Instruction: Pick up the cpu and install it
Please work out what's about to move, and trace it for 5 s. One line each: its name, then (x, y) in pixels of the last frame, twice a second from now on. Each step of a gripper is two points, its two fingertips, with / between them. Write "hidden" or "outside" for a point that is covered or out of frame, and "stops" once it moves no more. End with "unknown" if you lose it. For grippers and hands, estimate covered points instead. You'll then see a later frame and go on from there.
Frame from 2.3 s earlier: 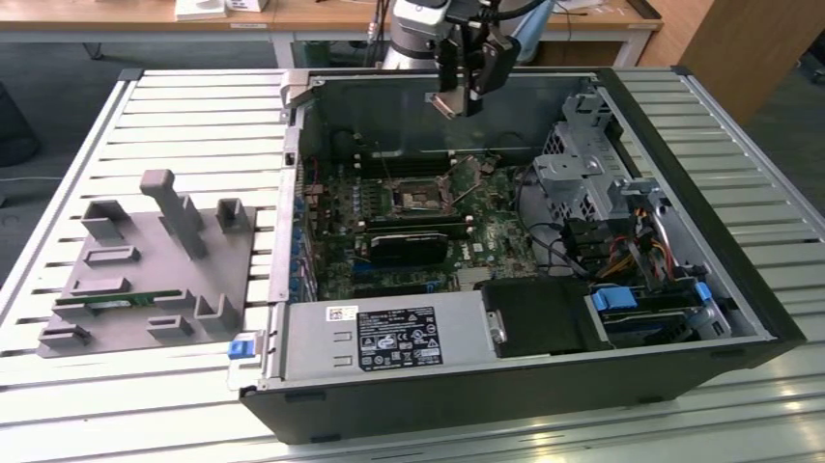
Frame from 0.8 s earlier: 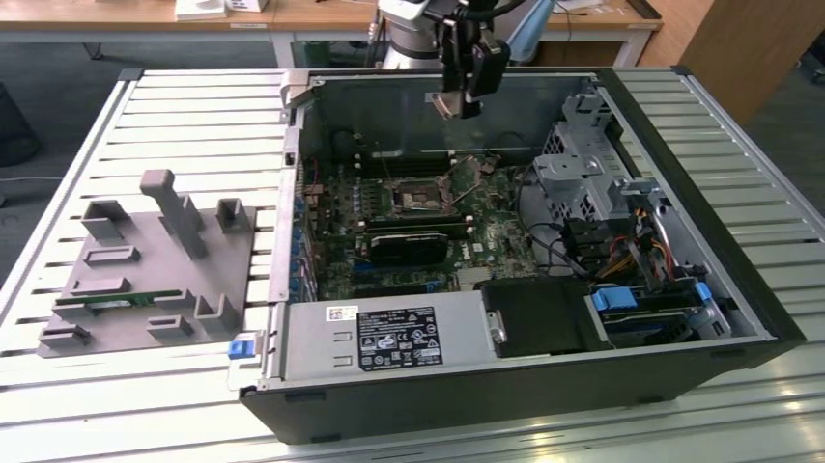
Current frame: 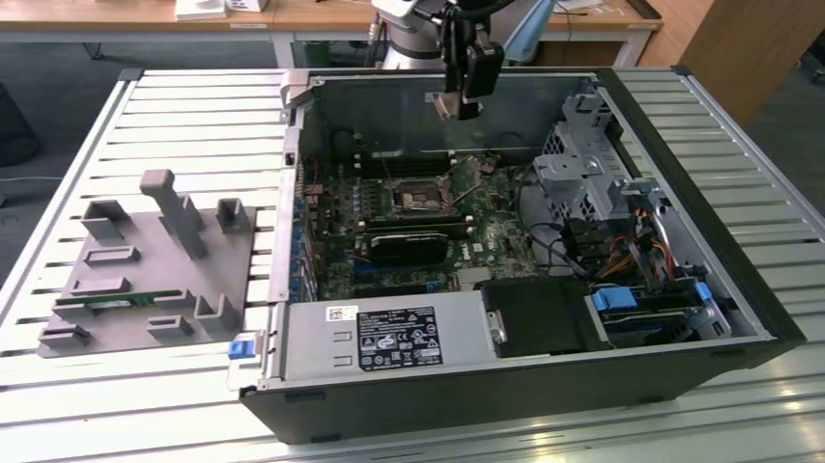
silver square CPU: (451, 105) (451, 109) (450, 112) (449, 116) (449, 119) (447, 124) (443, 128) (440, 133) (437, 137) stops
gripper: (466, 124)/(455, 101) (465, 125)/(456, 102) (463, 127)/(457, 104) (462, 132)/(456, 109) (461, 138)/(453, 115) (458, 142)/(450, 119) (452, 146)/(444, 123) (450, 151)/(443, 128) (448, 156)/(441, 133) stops

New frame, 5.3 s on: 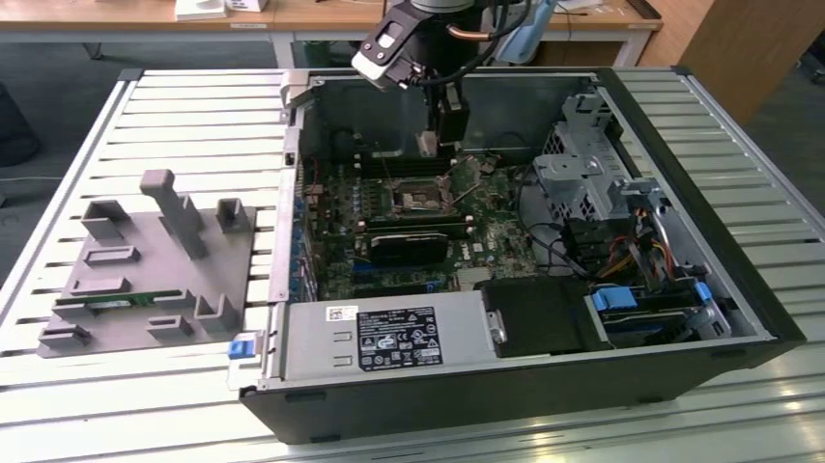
silver square CPU: (433, 143) (430, 146) (427, 149) (423, 152) (420, 154) (419, 158) (419, 162) (419, 167) (418, 171) (418, 175) (418, 180)
gripper: (445, 162)/(437, 139) (442, 164)/(435, 141) (437, 166)/(430, 143) (432, 168)/(426, 145) (429, 172)/(424, 149) (427, 177)/(422, 155) (426, 182)/(421, 159) (427, 184)/(422, 161) (426, 189)/(421, 166) (425, 193)/(421, 171) (424, 197)/(421, 175)

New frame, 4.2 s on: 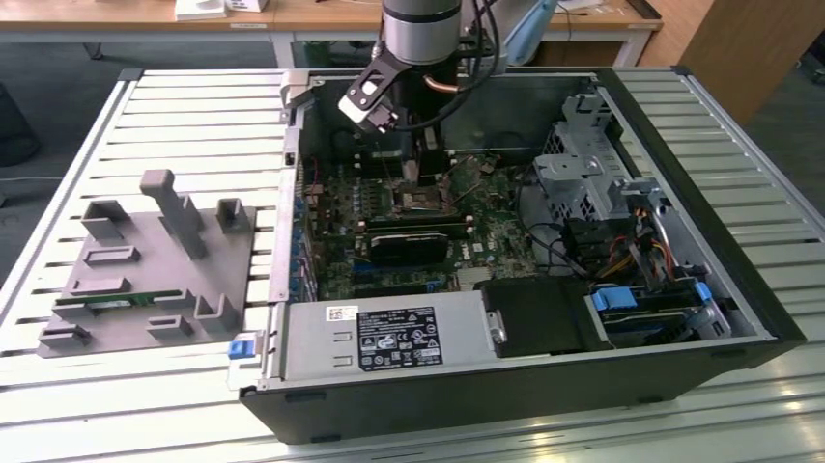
silver square CPU: (418, 172) (418, 177) (418, 181) (417, 184) (417, 187) (416, 190) stops
gripper: (426, 190)/(421, 168) (425, 195)/(421, 172) (424, 199)/(420, 176) (424, 202)/(420, 180) (423, 204)/(420, 182) (423, 207)/(419, 185) stops

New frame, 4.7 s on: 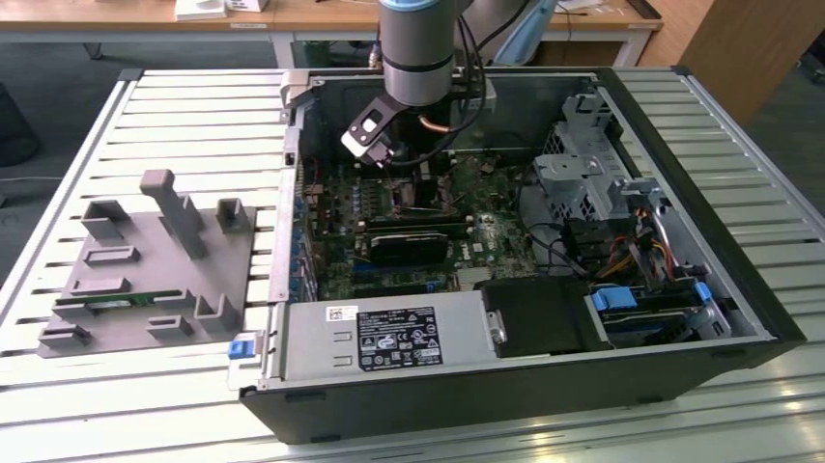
gripper: (422, 213)/(418, 191) (422, 213)/(418, 191) (422, 213)/(418, 191) (422, 214)/(418, 189) (422, 211)/(418, 186) (422, 206)/(419, 187) (421, 201)/(420, 191) (421, 195)/(420, 194) (421, 193)/(421, 193) (421, 191)/(421, 191) (421, 187)/(421, 187)

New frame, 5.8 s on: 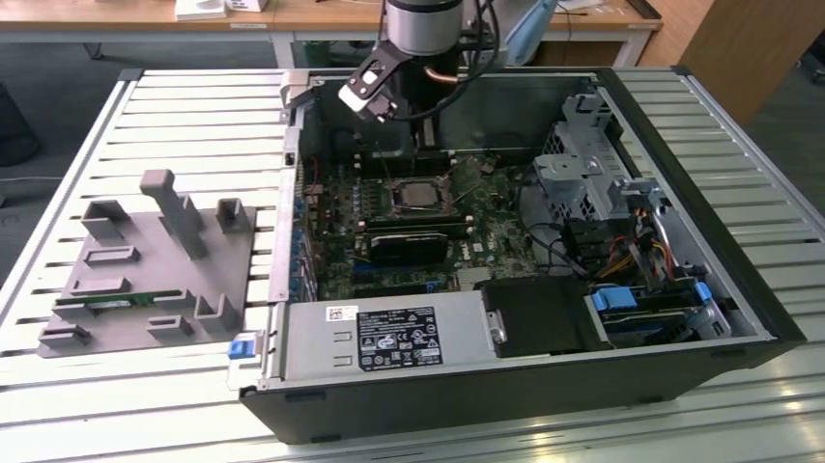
gripper: (422, 174)/(422, 174) (423, 166)/(423, 165) (424, 166)/(424, 166) (428, 169)/(428, 169) (442, 169)/(442, 169) (450, 168)/(450, 168) (456, 168)/(456, 168) (462, 168)/(462, 168) (469, 169)/(469, 168) (474, 168)/(474, 168) (479, 168)/(479, 167)

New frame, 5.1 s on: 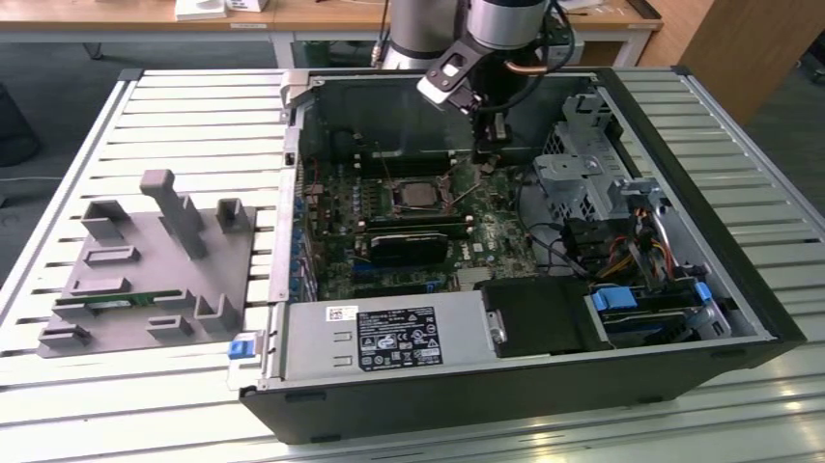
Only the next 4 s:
gripper: (479, 168)/(479, 167) (482, 167)/(482, 167) (485, 166)/(485, 166) (488, 166)/(488, 166) (488, 169)/(488, 169) (487, 171)/(487, 171) (480, 172)/(480, 171) (469, 172)/(469, 172) (462, 174)/(462, 174)

